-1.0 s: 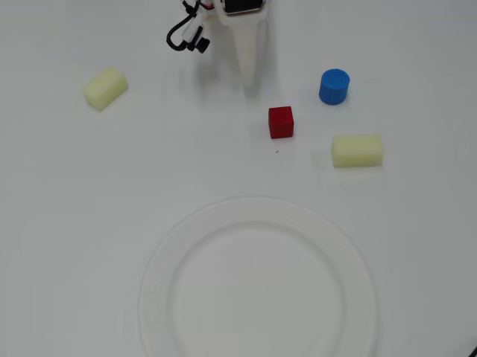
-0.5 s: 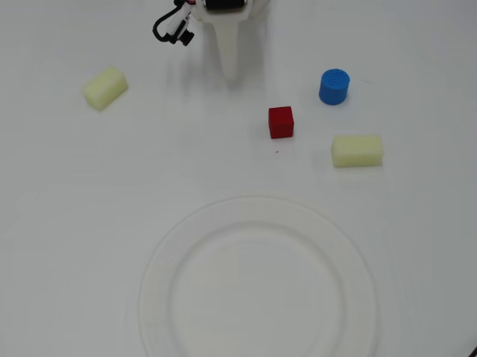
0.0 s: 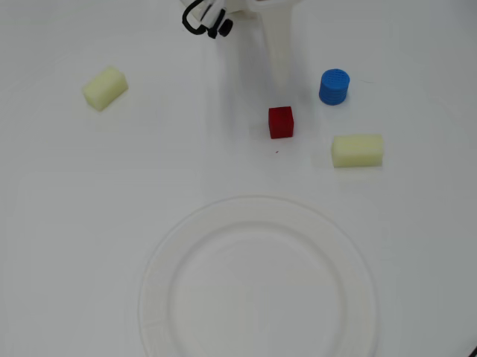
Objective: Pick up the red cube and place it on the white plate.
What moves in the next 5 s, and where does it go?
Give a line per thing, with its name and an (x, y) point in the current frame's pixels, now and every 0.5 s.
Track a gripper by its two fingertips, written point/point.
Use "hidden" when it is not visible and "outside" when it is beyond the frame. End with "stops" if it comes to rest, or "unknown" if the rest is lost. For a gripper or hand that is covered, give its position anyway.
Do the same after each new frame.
red cube: (281, 122) (281, 122) (277, 115) (274, 108) (264, 155) (263, 220) (271, 285) stops
gripper: (275, 57)/(280, 75) (286, 85)/(298, 124) (275, 107)/(279, 121) (273, 105)/(273, 107) (257, 162)/(258, 163) (254, 202)/(254, 204) (251, 178)/(235, 232) (250, 79)/(229, 144) (234, 51)/(221, 83) (242, 73)/(245, 82) (242, 73)/(242, 73)

